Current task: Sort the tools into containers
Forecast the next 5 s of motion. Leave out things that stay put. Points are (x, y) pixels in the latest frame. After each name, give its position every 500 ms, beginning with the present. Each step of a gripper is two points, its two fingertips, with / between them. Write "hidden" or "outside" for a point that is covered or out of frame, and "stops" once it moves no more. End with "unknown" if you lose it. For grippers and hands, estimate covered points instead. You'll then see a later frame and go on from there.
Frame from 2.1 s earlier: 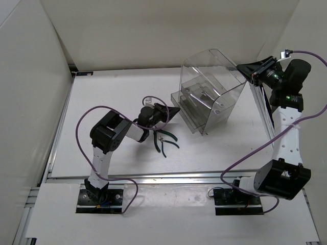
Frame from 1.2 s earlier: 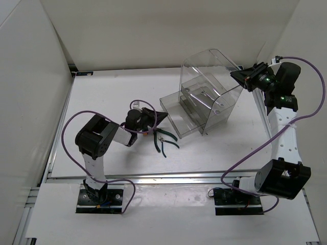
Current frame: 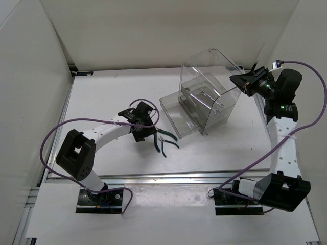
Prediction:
large green-handled pliers: (162, 137) (162, 137) (162, 137) (163, 133) (163, 112) (169, 95) (177, 103) (183, 109) (183, 112) stops
robot's left gripper: (144, 139)/(154, 134) (150, 153)/(159, 149) (153, 152)/(158, 150) (153, 148)/(155, 148) (145, 129)/(146, 128) (161, 106)/(162, 106) (169, 117)/(170, 116) (174, 119)/(175, 119) (171, 115)/(185, 112) (148, 113)/(160, 111) (151, 140)/(162, 141)
robot's right gripper: (231, 76)/(231, 77) (230, 81)/(230, 82) stops

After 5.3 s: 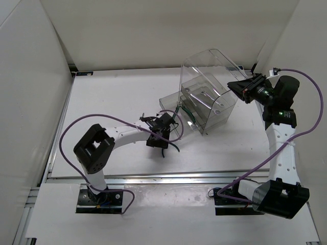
clear plastic drawer: (181, 115) (181, 115) (181, 115) (181, 115) (181, 115) (181, 115) (181, 115) (181, 115) (181, 115) (182, 114) (188, 110)
large green-handled pliers: (182, 113) (182, 113) (182, 113) (182, 113) (182, 113) (183, 114) (183, 114) (183, 114) (183, 114) (183, 113) (188, 109)
small green-handled cutters: (168, 146) (168, 146) (166, 144) (167, 128) (179, 107) (180, 115) (181, 116) (181, 116) (181, 116) (181, 115) (186, 111)
robot's left gripper: (154, 146)/(164, 147) (157, 150)/(166, 151) (162, 151)/(162, 151) (158, 132)/(158, 132) (176, 111)/(176, 111) (171, 116)/(185, 115) (140, 91)/(154, 82) (145, 111)/(154, 104) (156, 121)/(158, 119) (166, 120)/(167, 118) (172, 115)/(173, 114)
robot's right gripper: (228, 83)/(229, 84) (228, 85)/(228, 86) (228, 84)/(228, 86) (228, 82)/(228, 84) (228, 83)/(228, 84) (228, 83)/(228, 84) (232, 64)/(232, 66) (246, 52)/(246, 54) (230, 73)/(230, 73) (222, 86)/(222, 86) (219, 88)/(219, 88)

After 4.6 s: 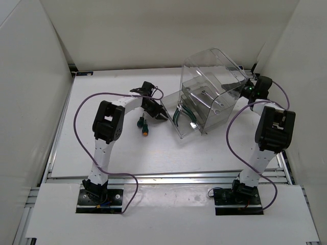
clear plastic organizer: (211, 91) (208, 92) (205, 93) (198, 99) (197, 99) (195, 101) (195, 101) (196, 100) (202, 95) stops
clear plastic drawer: (182, 114) (189, 110) (188, 111) (188, 119) (192, 117) (190, 119) (190, 119) (191, 118) (197, 113) (197, 111) (195, 110)
clear plastic drawer: (200, 108) (198, 109) (197, 111) (193, 118) (192, 119) (190, 121) (190, 121) (191, 121) (196, 115) (196, 114) (194, 113)
large green-handled pliers: (183, 113) (188, 109) (188, 110) (187, 116) (191, 114) (189, 116) (189, 116) (190, 115) (196, 110) stops
small green-handled cutters: (181, 115) (186, 111) (186, 112) (185, 119) (189, 116) (187, 118) (187, 118) (188, 118) (194, 112) stops
robot's left gripper: (167, 119)/(168, 118) (174, 114)/(175, 113) (173, 116)/(174, 115) (175, 131)/(175, 130) (184, 125)/(184, 125) (176, 133)/(181, 128) (174, 134)/(179, 128) (175, 131)/(179, 126) (182, 122)/(184, 119) (183, 117)/(184, 116) (181, 115)/(181, 114)
robot's right gripper: (222, 86)/(222, 86) (217, 90)/(217, 90) (214, 94)/(214, 94) (204, 99)/(204, 99) (205, 100)/(205, 100) (202, 102)/(202, 102) (202, 102)/(202, 102) (203, 99)/(203, 99) (212, 97)/(212, 97) (214, 99)/(214, 99) (214, 100)/(214, 100)

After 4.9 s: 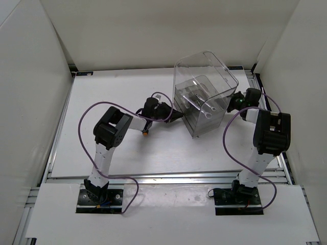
clear plastic organizer: (203, 93) (199, 94) (197, 95) stops
clear plastic drawer: (196, 110) (192, 111) (190, 111) stops
clear plastic drawer: (195, 113) (189, 114) (182, 115) (173, 119) (170, 120) stops
large green-handled pliers: (196, 108) (192, 109) (190, 109) stops
small green-handled cutters: (194, 110) (190, 111) (188, 111) stops
stubby green screwdriver: hidden hidden (141, 121) hidden hidden (141, 121) (141, 121) (141, 121) (141, 122) (139, 106) (164, 113)
robot's left gripper: (182, 115)/(183, 114) (175, 114)/(175, 114) (169, 116)/(169, 116) (157, 121)/(157, 120) (151, 125)/(155, 120) (136, 108)/(145, 100) (130, 125)/(141, 119) (132, 123)/(142, 118) (139, 123)/(144, 121) (133, 109)/(137, 105) (167, 109)/(171, 106)
robot's right gripper: (215, 100)/(215, 100) (210, 102)/(210, 102) (213, 97)/(213, 97) (214, 98)/(214, 98) (215, 98)/(215, 98) (214, 101)/(214, 101) (214, 103)/(214, 103) (213, 105)/(213, 105) (215, 105)/(215, 105) (214, 107)/(214, 107) (215, 110)/(215, 110)

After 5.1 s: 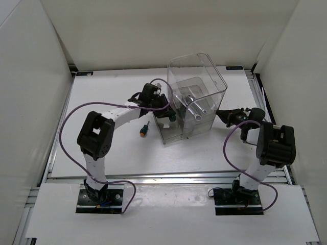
stubby green screwdriver: (172, 116) (173, 126) (173, 126) (173, 126) (173, 126) (173, 126) (173, 126) (174, 126) stops
green screwdriver with orange cap: (144, 130) (144, 130) (144, 130) (144, 130) (144, 129) (146, 111) (160, 109) (169, 120) (169, 119) (165, 116) (163, 112)
robot's left gripper: (170, 115)/(174, 113) (168, 125)/(177, 121) (139, 108)/(154, 104) (132, 128)/(147, 127) (138, 131)/(150, 130) (143, 112)/(149, 111) (166, 112)/(171, 110) (168, 125)/(174, 123) (163, 119)/(175, 113) (142, 99)/(150, 93) (151, 124)/(151, 123)

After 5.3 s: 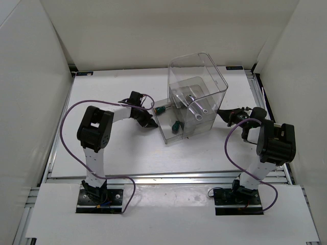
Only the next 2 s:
clear plastic drawer: (171, 120) (180, 116) (187, 114) stops
robot's left gripper: (157, 126)/(158, 126) (167, 117)/(167, 117) (169, 116)/(170, 116) (137, 106)/(147, 98) (99, 111)/(115, 106)
robot's right gripper: (216, 110)/(216, 110) (213, 109)/(213, 109) (207, 110)/(207, 110) (214, 103)/(213, 104) (218, 98)/(223, 112)

